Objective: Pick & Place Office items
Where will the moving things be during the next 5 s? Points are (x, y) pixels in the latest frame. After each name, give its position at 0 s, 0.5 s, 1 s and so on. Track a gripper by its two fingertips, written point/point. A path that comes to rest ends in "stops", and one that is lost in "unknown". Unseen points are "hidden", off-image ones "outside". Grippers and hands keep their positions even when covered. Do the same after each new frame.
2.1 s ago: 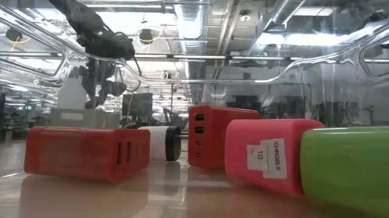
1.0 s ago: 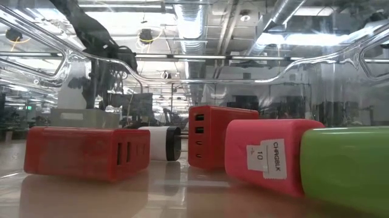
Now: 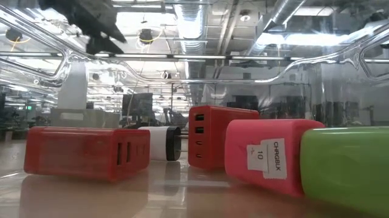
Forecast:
small black item: hidden hidden hidden hidden hidden hidden hidden hidden (97, 87) (126, 78) (134, 79)
robot's left gripper: (124, 53)/(126, 42) (79, 21)/outside outside outside outside outside outside outside (54, 102)/(69, 96) (129, 83)/(139, 78) (133, 82)/(140, 79)

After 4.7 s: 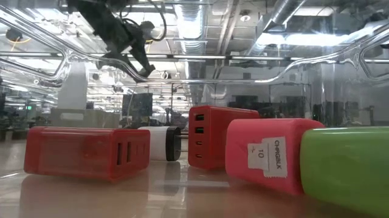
small black item: (145, 72) (127, 84) (107, 91) (96, 100) hidden hidden hidden hidden hidden hidden hidden
robot's left gripper: (141, 77)/(149, 72) (124, 86)/(132, 84) (100, 92)/(109, 91) (93, 98)/(103, 98) (89, 109)/(99, 109) (90, 109)/(102, 109) (114, 69)/(124, 60) outside outside outside outside
robot's right gripper: outside outside outside outside outside outside outside outside outside (287, 22)/(296, 27) (287, 85)/(299, 87)

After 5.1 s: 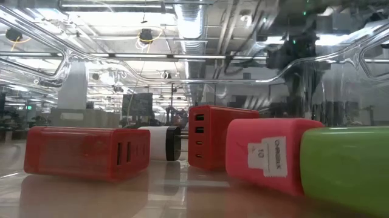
robot's right gripper: (294, 98)/(306, 98) (276, 112)/(291, 116) (281, 132)/(300, 135) (280, 151)/(301, 151) (290, 153)/(302, 152) (294, 145)/(303, 144) (283, 65)/(289, 78) outside outside outside outside

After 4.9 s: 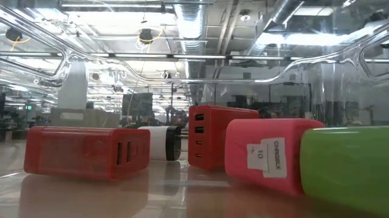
small red item: hidden hidden hidden hidden hidden (227, 2) (183, 36) (136, 74) (103, 98) (96, 109) hidden
robot's left gripper: outside outside outside outside outside outside (172, 19)/(175, 19) (135, 70)/(138, 70) (102, 85)/(105, 85) (99, 105)/(103, 106) (101, 100)/(113, 102)
robot's right gripper: outside outside outside outside outside outside outside outside outside/(286, 8) outside/(275, 18) (267, 35)/(274, 45)

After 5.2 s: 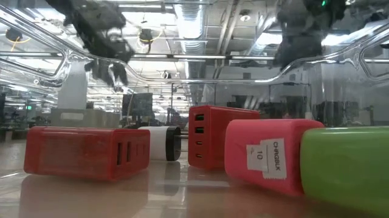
robot's left gripper: (116, 87)/(128, 85) (160, 18)/(161, 4) (160, 23)/(167, 16) (158, 14)/(163, 5) (156, 10)/(160, 1) (156, 11)/(160, 2) (156, 11)/(160, 1) (156, 10)/(160, 1) (155, 13)/(159, 4) (170, 52)/(173, 45) (198, 97)/(208, 90)
robot's right gripper: (273, 63)/(280, 68) (292, 103)/(290, 100) (290, 137)/(286, 129) (278, 138)/(280, 136) (249, 129)/(251, 129) (263, 128)/(265, 128) (269, 129)/(271, 129) (265, 145)/(267, 144) (218, 127)/(220, 128) (237, 96)/(239, 97) (253, 37)/(257, 45)

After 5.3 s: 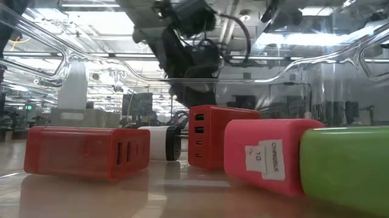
dark red item: hidden hidden hidden hidden hidden hidden hidden (134, 67) (109, 82) (107, 96) (94, 106)
robot's left gripper: (206, 116)/(217, 117) (198, 126)/(211, 127) (199, 129)/(213, 128) (206, 137)/(221, 136) (207, 140)/(221, 141) (206, 143)/(212, 145) (199, 98)/(204, 97) (112, 59)/(117, 59) (124, 84)/(130, 81) (94, 96)/(102, 96) (92, 112)/(101, 113)
robot's right gripper: (262, 22)/(264, 32) (264, 15)/(265, 27) (262, 13)/(263, 24) (264, 6)/(263, 18) (266, 4)/(264, 17) (266, 4)/(264, 17) (267, 5)/(265, 18) (269, 2)/(266, 16) outside/(261, 13) stops

